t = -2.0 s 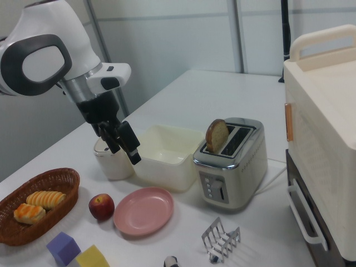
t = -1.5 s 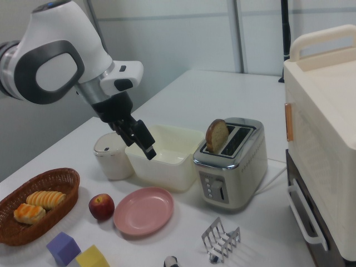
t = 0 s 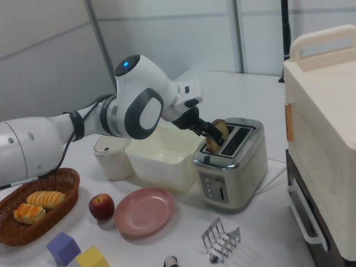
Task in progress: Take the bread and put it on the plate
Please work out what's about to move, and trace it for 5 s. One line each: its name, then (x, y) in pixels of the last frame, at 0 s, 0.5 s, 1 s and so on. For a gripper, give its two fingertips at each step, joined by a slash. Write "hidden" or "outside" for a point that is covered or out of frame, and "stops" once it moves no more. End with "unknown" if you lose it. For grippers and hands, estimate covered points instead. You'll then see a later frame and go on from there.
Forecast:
slice of bread: (218, 143) (218, 143) (218, 143) (218, 143) (218, 143) (218, 143) (220, 143) (221, 140) (215, 120) (186, 106) (157, 136)
gripper: (222, 143)/(202, 134) (229, 140)/(208, 133) (225, 125)/(204, 119) (221, 126)/(200, 121) (222, 138)/(202, 132) (223, 143)/(203, 138) (217, 142)/(214, 142) (218, 141)/(216, 141) (208, 118)/(205, 117) (180, 101)/(178, 101) (139, 129)/(137, 129)

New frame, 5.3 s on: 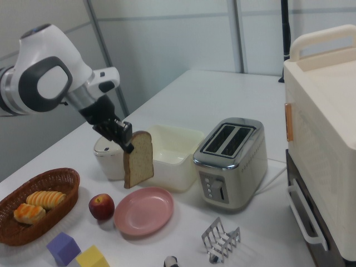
slice of bread: (139, 159) (136, 177) (138, 189) (144, 194) (148, 195) (149, 196) (150, 196) (147, 201) (142, 208) (137, 214) (137, 214)
gripper: (132, 150)/(130, 150) (130, 170)/(128, 170) (132, 183)/(130, 183) (141, 185)/(139, 186) (142, 184)/(140, 184) (143, 185)/(141, 186) (143, 185)/(141, 186) (149, 183)/(137, 187) (152, 177)/(132, 183) (139, 165)/(119, 165) (139, 160)/(119, 156)

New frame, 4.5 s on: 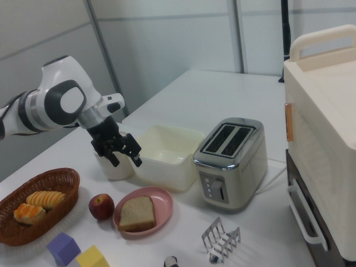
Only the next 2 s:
gripper: (140, 165)/(119, 165) (139, 161)/(119, 158) (146, 143)/(127, 132) (154, 152)/(135, 137) (145, 151)/(124, 139)

